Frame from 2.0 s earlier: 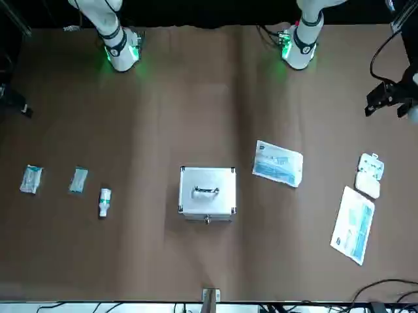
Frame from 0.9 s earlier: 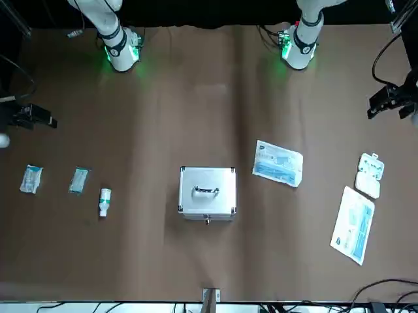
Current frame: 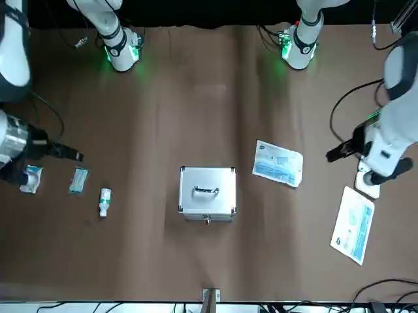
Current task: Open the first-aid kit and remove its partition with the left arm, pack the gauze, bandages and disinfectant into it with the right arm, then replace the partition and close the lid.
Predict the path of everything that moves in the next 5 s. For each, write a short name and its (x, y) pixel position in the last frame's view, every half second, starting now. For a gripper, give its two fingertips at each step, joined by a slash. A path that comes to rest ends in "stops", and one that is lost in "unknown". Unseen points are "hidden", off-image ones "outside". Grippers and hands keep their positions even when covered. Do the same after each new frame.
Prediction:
left gripper: (82, 161)/(83, 155) (105, 197)/(108, 190) (128, 221)/(134, 213) (146, 226)/(151, 219) (162, 228)/(167, 222) (173, 229)/(178, 222) (177, 231)/(183, 224) (179, 229)/(186, 220) stops
right gripper: (329, 162)/(327, 154) (291, 182)/(288, 175) (270, 191)/(265, 185) (253, 196)/(248, 191) (238, 201)/(231, 198) (226, 200)/(220, 197) (219, 199)/(213, 196) (214, 197)/(208, 195) (214, 198)/(208, 195) (214, 198)/(208, 195) (214, 194)/(208, 192)

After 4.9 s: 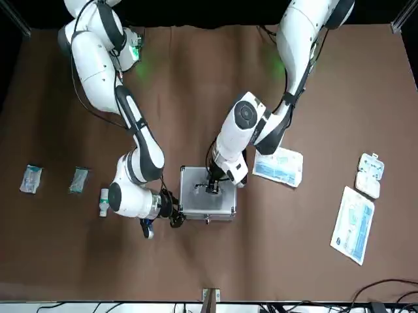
right gripper: (214, 194)/(208, 192) (214, 193)/(208, 190) (214, 191)/(208, 188) (214, 182)/(208, 180) (215, 175)/(209, 173) (216, 170)/(210, 168) (215, 166)/(210, 164) (214, 163)/(209, 162) (213, 161)/(208, 159) (212, 158)/(208, 157) (211, 154)/(207, 153)

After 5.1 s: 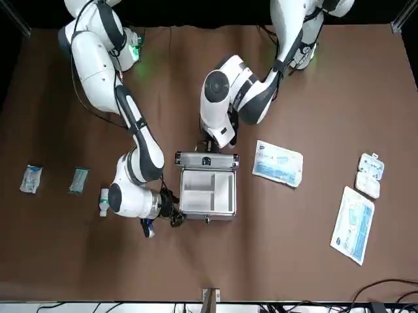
silver first-aid case with hinged lid: (208, 186) (208, 184) (208, 183) (208, 182) (208, 178) stops
left gripper: (179, 226)/(187, 217) (179, 226)/(187, 217) (179, 226)/(187, 217) (179, 226)/(187, 217) (179, 226)/(187, 217) (177, 227)/(185, 217) (173, 228)/(181, 218) (170, 229)/(177, 218) (155, 233)/(161, 223) (124, 232)/(129, 223) (78, 205)/(81, 198)
right gripper: (211, 154)/(207, 153) (210, 149)/(206, 148) (209, 147)/(205, 145) (208, 145)/(205, 143) (208, 125)/(204, 124) (209, 116)/(204, 114) (212, 120)/(207, 117) (214, 123)/(209, 120) (214, 130)/(209, 127) (215, 151)/(208, 146) (215, 175)/(209, 170)

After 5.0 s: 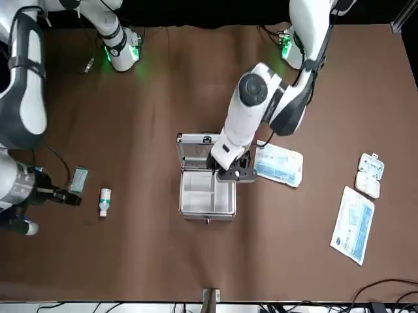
left gripper: (78, 205)/(81, 198) (85, 202)/(87, 195) (92, 199)/(93, 192) (98, 193)/(99, 187) (107, 191)/(107, 185) (110, 194)/(110, 188) (112, 197)/(111, 191) (112, 199)/(111, 193) (112, 200)/(110, 194) stops
right gripper: (215, 175)/(209, 170) (214, 182)/(208, 178) (213, 188)/(207, 184) (212, 188)/(206, 184) (211, 188)/(205, 184) (211, 187)/(206, 184) (212, 187)/(208, 184) (212, 186)/(209, 184) (212, 186)/(210, 184) (212, 186)/(209, 184) (208, 183)/(206, 181)

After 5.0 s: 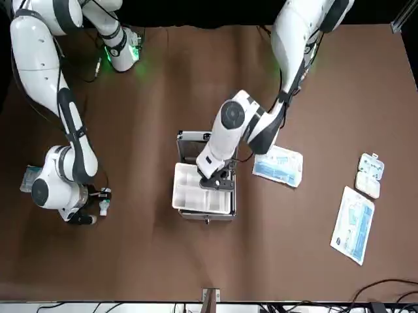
white partition tray: (202, 188) (208, 187) (228, 194) (263, 204) (290, 211) (306, 216) (311, 219) (301, 220) (292, 221) (286, 219) (283, 219)
small white disinfectant bottle: (105, 202) (120, 204) (141, 206) (169, 201) (187, 198) (194, 199) (198, 200) stops
left gripper: (110, 199)/(108, 194) (126, 204)/(124, 198) (147, 207)/(147, 201) (174, 201)/(175, 194) (192, 195)/(191, 188) (198, 194)/(198, 188) (195, 197)/(195, 190) (177, 203)/(179, 195) (154, 208)/(159, 200) (101, 207)/(107, 199) (68, 197)/(70, 191)
right gripper: (208, 183)/(206, 181) (212, 179)/(210, 177) (232, 184)/(229, 182) (266, 192)/(264, 190) (293, 198)/(290, 196) (308, 203)/(306, 201) (314, 207)/(311, 205) (304, 209)/(301, 207) (295, 211)/(292, 209) (289, 209)/(287, 207) (286, 209)/(284, 207)

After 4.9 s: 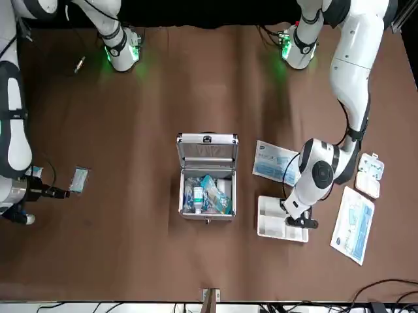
teal-edged bandage packet: (78, 181) (78, 181) (79, 181) (84, 183) (89, 184) (113, 185) (158, 186) (194, 192) (214, 191) (212, 197) (212, 198)
left gripper: (67, 198)/(70, 192) (72, 192)/(74, 185) (76, 186)/(78, 180) (81, 188)/(82, 183) (86, 189)/(86, 185) (109, 190)/(109, 186) (154, 190)/(155, 185) (189, 194)/(189, 189) (210, 188)/(211, 184) (214, 194)/(215, 185) (205, 202)/(207, 194)
right gripper: (286, 209)/(283, 207) (288, 209)/(284, 206) (291, 207)/(286, 201) (300, 186)/(296, 179) (309, 165)/(306, 157) (315, 152)/(312, 142) (318, 147)/(315, 136) (323, 152)/(320, 141) (336, 156)/(334, 145) (349, 148)/(348, 136) (347, 137)/(347, 125)

